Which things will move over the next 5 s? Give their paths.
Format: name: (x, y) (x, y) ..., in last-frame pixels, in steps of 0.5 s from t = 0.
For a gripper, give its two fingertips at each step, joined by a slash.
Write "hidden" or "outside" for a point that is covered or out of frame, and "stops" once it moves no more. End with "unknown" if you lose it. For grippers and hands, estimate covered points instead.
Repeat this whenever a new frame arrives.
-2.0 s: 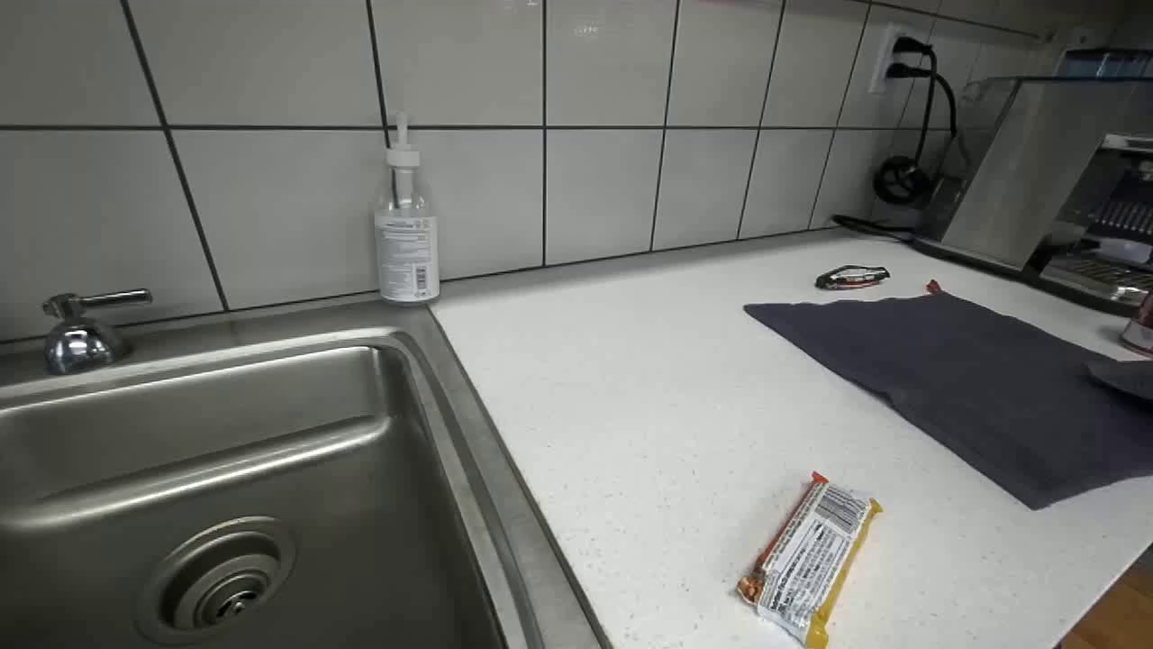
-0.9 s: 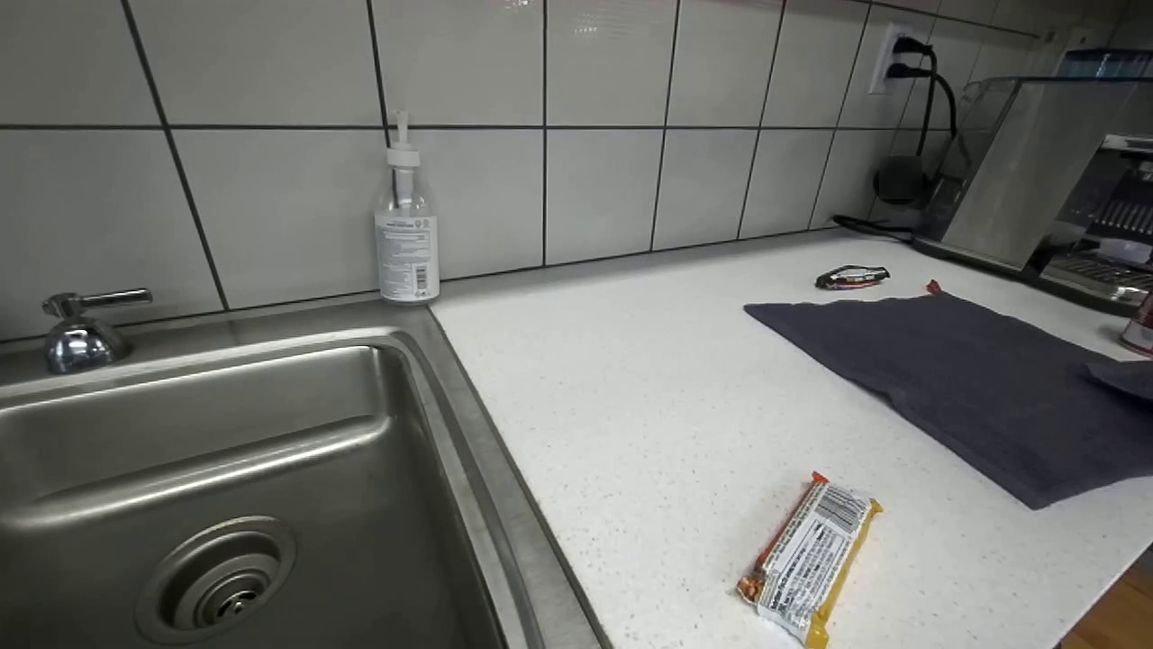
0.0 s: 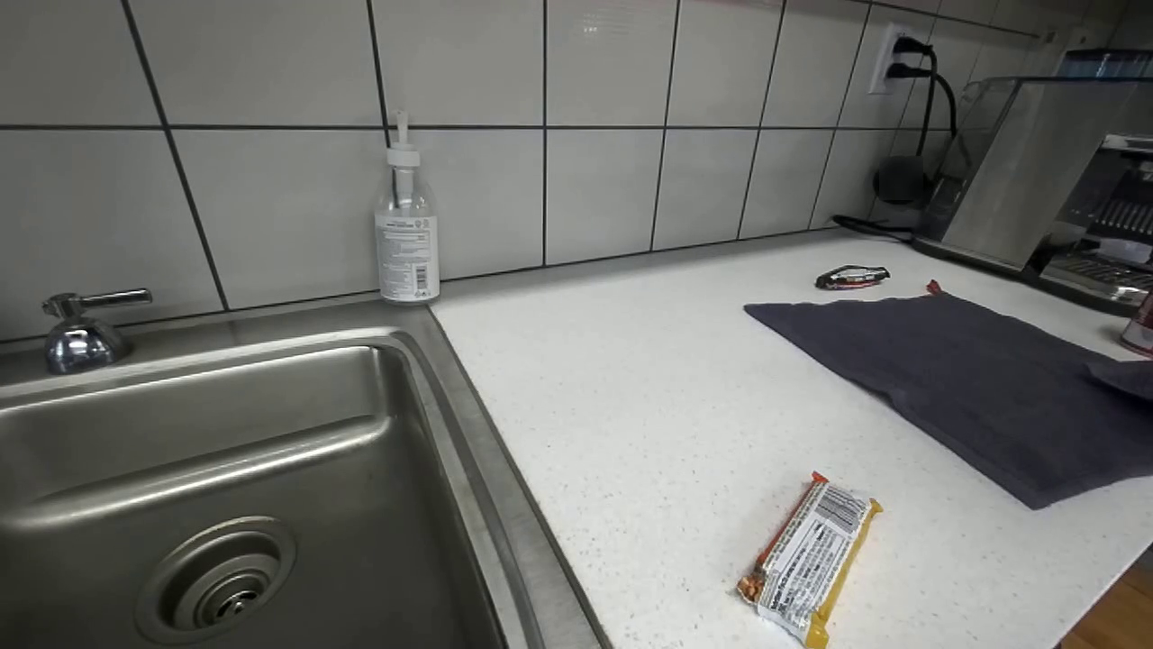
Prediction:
gripper: outside outside/(1151, 271) outside/(1118, 315) outside/(1109, 342) outside/(1109, 361) outside/(1105, 375) (1151, 344)/(1076, 380) outside/(1083, 386) outside/(1094, 385) outside/(1102, 387) outside/(1105, 389)

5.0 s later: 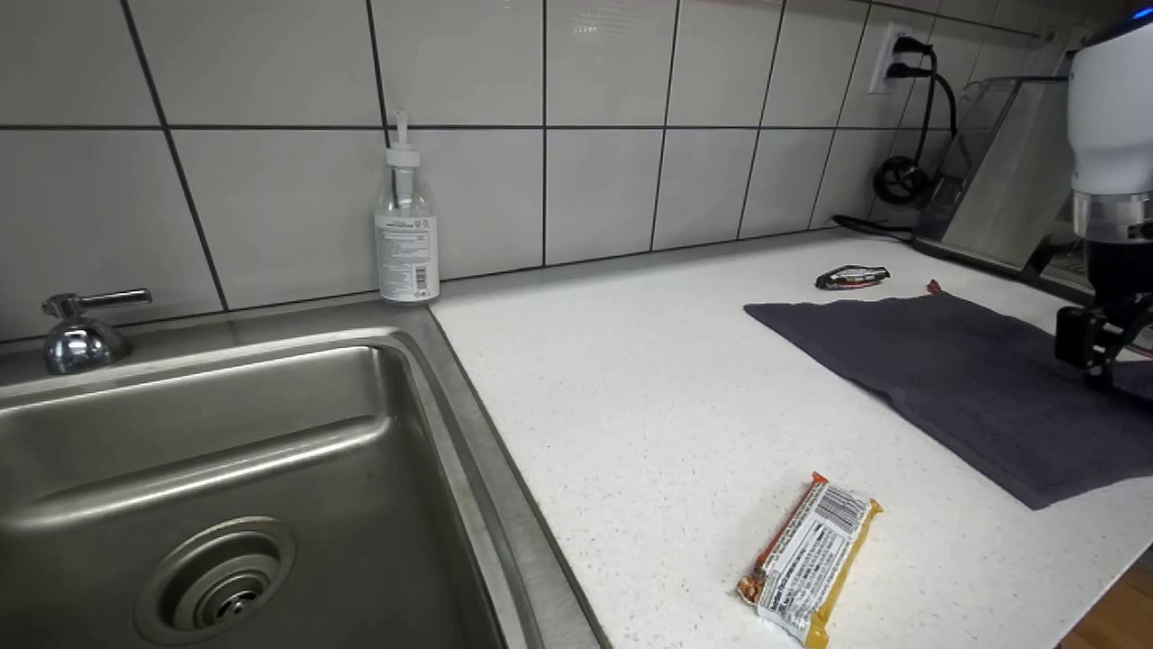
gripper: outside/(1105, 389) outside/(1122, 388) (1145, 378)/(1142, 380) (1143, 355)/(1140, 357) (1150, 297)/(1147, 299) (1149, 258)/(1146, 259) (1133, 248)/(1130, 250) (1103, 247)/(1100, 249) (1066, 242)/(1064, 244) (1030, 235)/(1027, 236) (987, 230)/(985, 231)

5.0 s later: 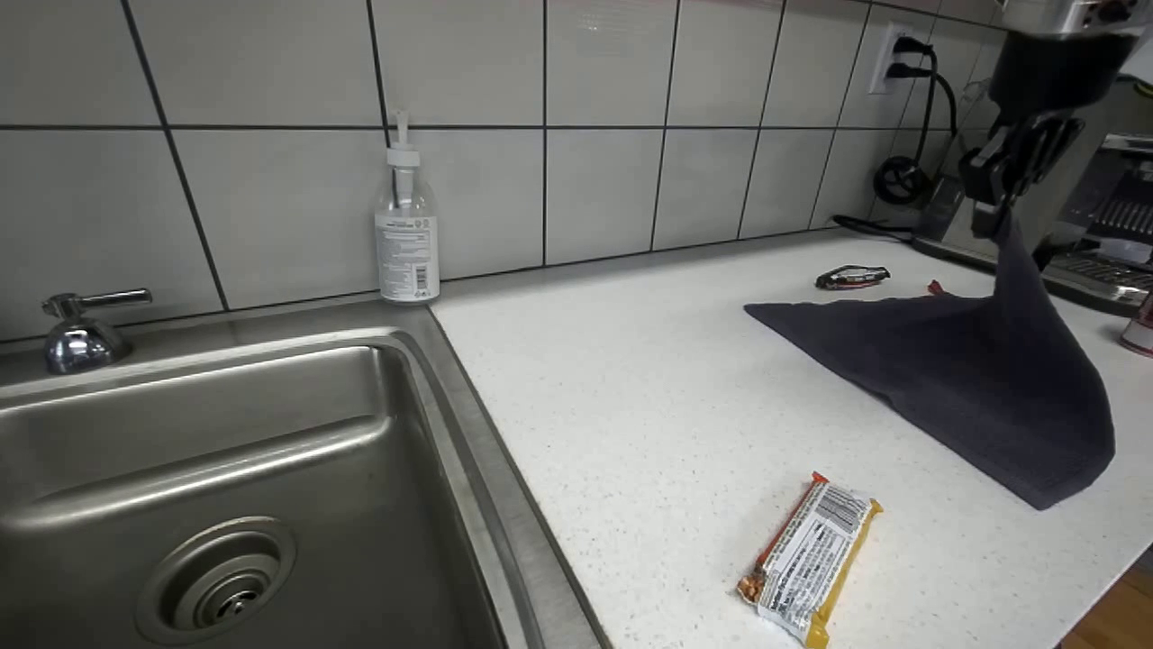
dark grey towel: (980, 362) (970, 362) (960, 362) (952, 364) (946, 364) (942, 364) (939, 364) (937, 364) (934, 364) stops
gripper: (987, 230)/(985, 231) (951, 225)/(948, 227) (918, 224)/(916, 225) (883, 231)/(881, 233) (860, 245)/(858, 246) (842, 260)/(840, 261) (828, 272)/(826, 273) (820, 283)/(817, 284) (807, 282)/(804, 283) (791, 298)/(789, 299) (786, 302)/(784, 303)

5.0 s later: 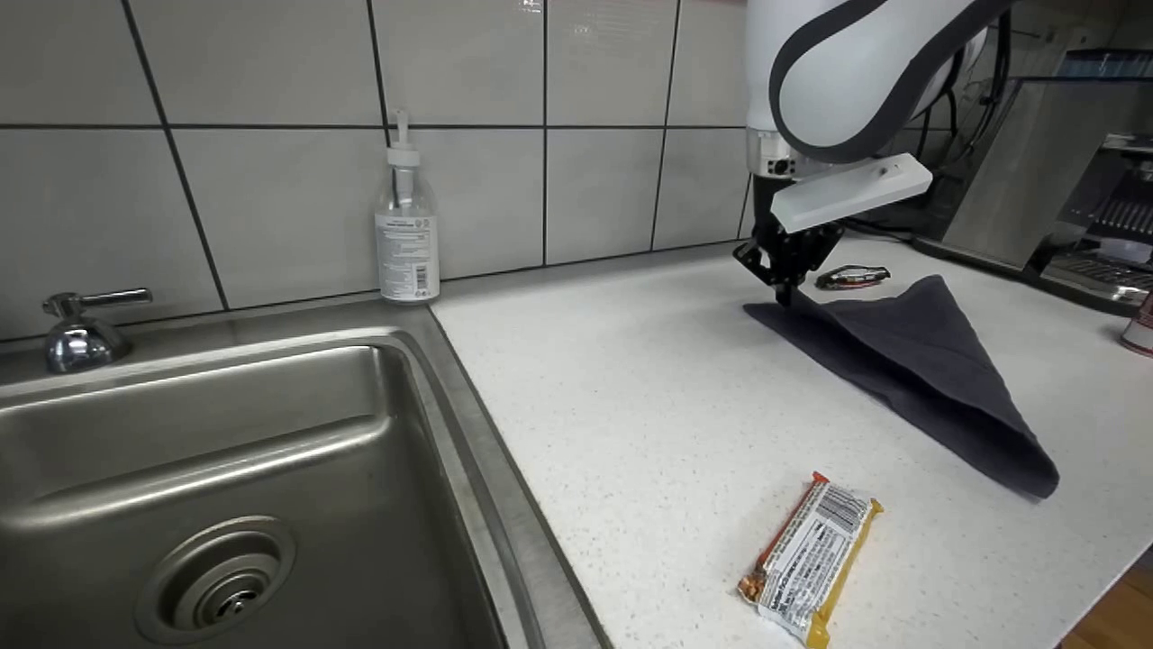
gripper: (786, 302)/(784, 303) (783, 290)/(780, 291) (790, 291)/(774, 297) (807, 278)/(755, 296) (829, 259)/(766, 280) (891, 248)/(823, 267) (949, 253)/(876, 266) (966, 260)/(894, 271) (965, 260)/(893, 272) (965, 267)/(892, 278) (961, 274)/(886, 279)

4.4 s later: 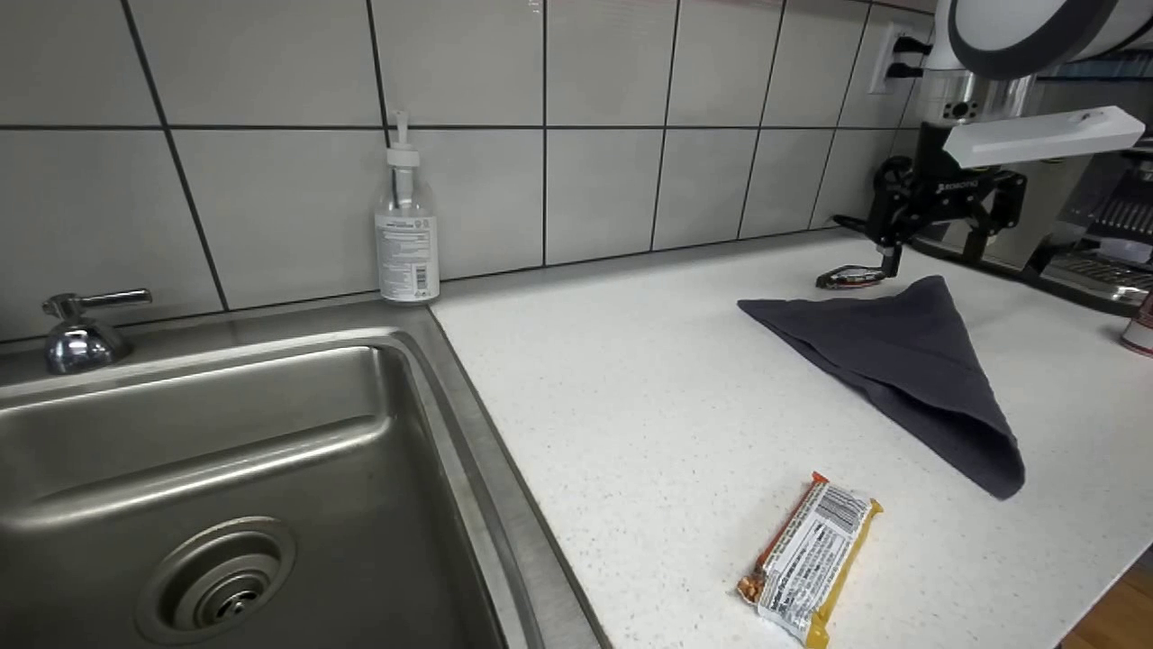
gripper: (965, 265)/(893, 276) (961, 274)/(886, 279) (956, 275)/(881, 277) (955, 279)/(881, 279) (969, 285)/(895, 285) (967, 290)/(895, 288) (962, 293)/(895, 291) (941, 297)/(917, 296) (933, 289)/(930, 289) (934, 275)/(932, 275) (924, 261)/(922, 261)

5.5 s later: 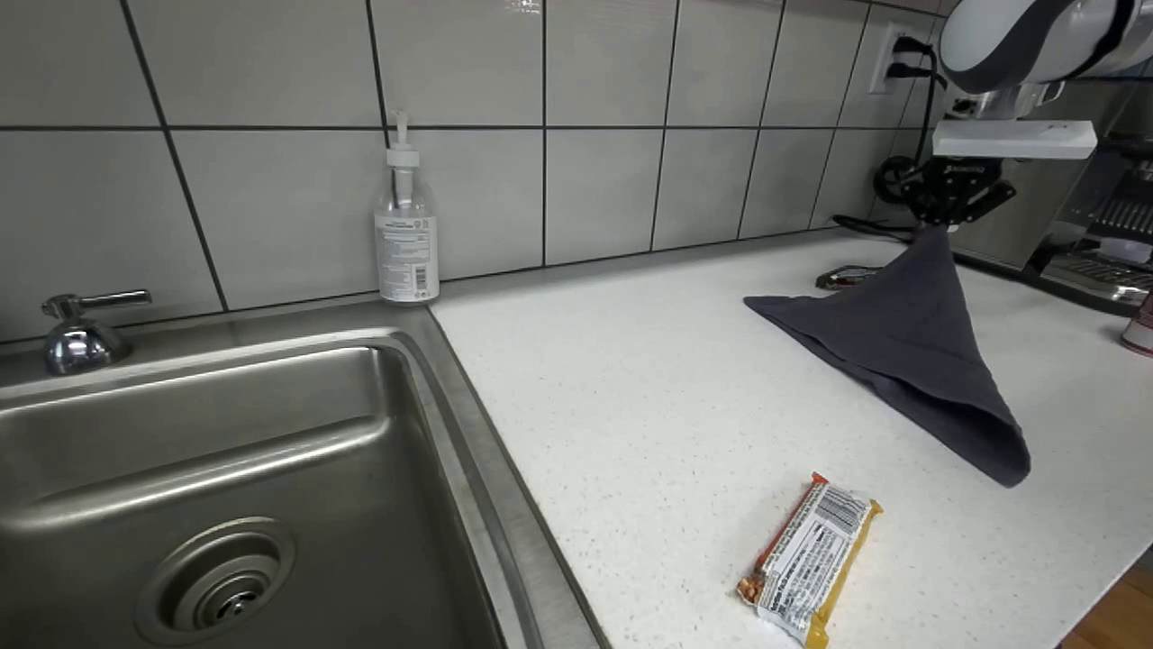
gripper: (934, 247)/(932, 247) (946, 242)/(944, 242) (947, 237)/(945, 237) (951, 233)/(948, 233) (959, 231)/(957, 231) (962, 223)/(959, 223) (961, 224)/(958, 224) (969, 228)/(967, 229) (977, 224)/(975, 224) (977, 240)/(975, 241) (972, 258)/(970, 258)

